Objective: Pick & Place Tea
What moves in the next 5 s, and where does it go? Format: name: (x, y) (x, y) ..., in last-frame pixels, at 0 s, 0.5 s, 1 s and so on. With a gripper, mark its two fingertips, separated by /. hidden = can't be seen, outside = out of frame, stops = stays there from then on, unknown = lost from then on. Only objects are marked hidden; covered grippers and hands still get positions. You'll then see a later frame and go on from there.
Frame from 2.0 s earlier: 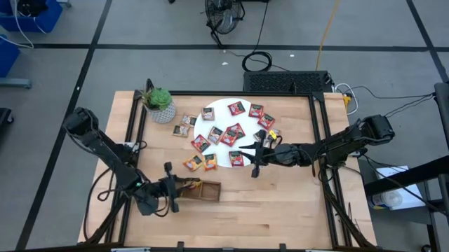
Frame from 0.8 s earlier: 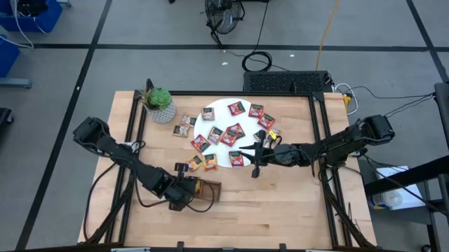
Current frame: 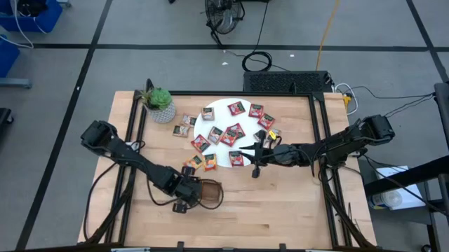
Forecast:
yellow tea bag: (193, 163) (193, 163) (193, 163) (193, 163) (193, 163) (193, 163) (190, 165) (187, 162) (185, 155) (185, 154) hidden
robot's left gripper: (193, 193)/(193, 193) (196, 191)/(196, 191) (197, 190)/(197, 191) (193, 176)/(193, 177) (190, 149)/(194, 160) (193, 150)/(197, 160) (189, 158)/(193, 168) (191, 159)/(192, 160) (193, 143)/(193, 143) (183, 147)/(189, 152) (177, 152)/(186, 159)
robot's right gripper: (238, 151)/(238, 148) (238, 151)/(238, 148) (238, 151)/(238, 148) (238, 151)/(238, 148) (241, 149)/(242, 146) (247, 147)/(248, 144) stops

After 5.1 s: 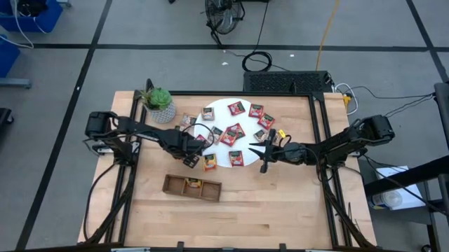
yellow tea bag: hidden hidden hidden (189, 169) (191, 180) (195, 186) (196, 186) (195, 187) (194, 188) (194, 188) hidden
robot's left gripper: (175, 152)/(185, 160) (180, 156)/(185, 160) (182, 141)/(183, 141) (194, 171)/(195, 173) (196, 186)/(197, 187) (199, 186)/(201, 189) (198, 184)/(202, 191) (199, 184)/(202, 192) (198, 192)/(199, 200) (191, 189)/(191, 190) (192, 190)/(192, 190)

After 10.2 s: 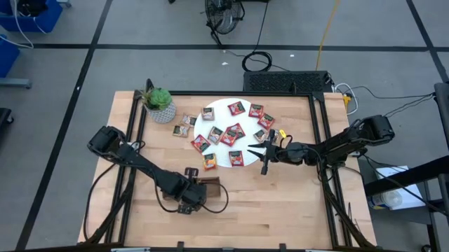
yellow tea bag: (210, 162) (210, 162) (210, 162) (210, 162) (210, 162) hidden hidden hidden hidden (198, 185) (197, 187)
robot's left gripper: (197, 191)/(197, 191) (198, 190)/(198, 190) (204, 159)/(205, 163) (211, 150)/(212, 163) (214, 153)/(213, 165) (216, 155)/(216, 166) (215, 155)/(215, 164) (214, 158)/(214, 158) (216, 145)/(216, 145) (205, 169)/(205, 169) (203, 185)/(203, 185)

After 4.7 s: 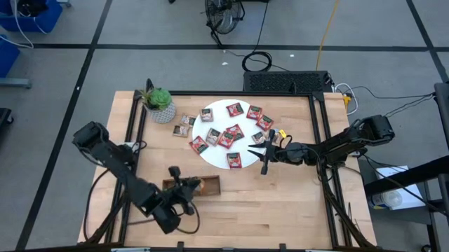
robot's left gripper: (202, 181)/(202, 181) (201, 185)/(201, 185) (198, 182)/(198, 183) (198, 179)/(199, 183) (196, 184)/(197, 188) (195, 190)/(195, 190) (192, 192)/(192, 192) (193, 189)/(193, 189) (197, 189)/(197, 189) (181, 165)/(182, 166) (189, 172)/(189, 173)

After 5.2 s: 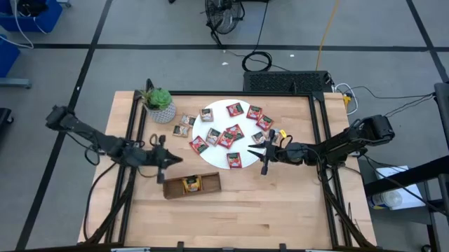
grey tea bag: (274, 135) (274, 135) (274, 135) hidden hidden (274, 135) (265, 141) hidden hidden hidden hidden
robot's left gripper: (184, 160)/(184, 160) (177, 154)/(176, 154) (175, 143)/(175, 144) stops
robot's right gripper: (246, 149)/(247, 146) (246, 149)/(247, 146) (246, 149)/(247, 146) (248, 142)/(249, 139) (254, 140)/(258, 133) (271, 130)/(279, 126) (268, 140)/(275, 138) (257, 154)/(260, 151) (261, 150)/(261, 139) stops

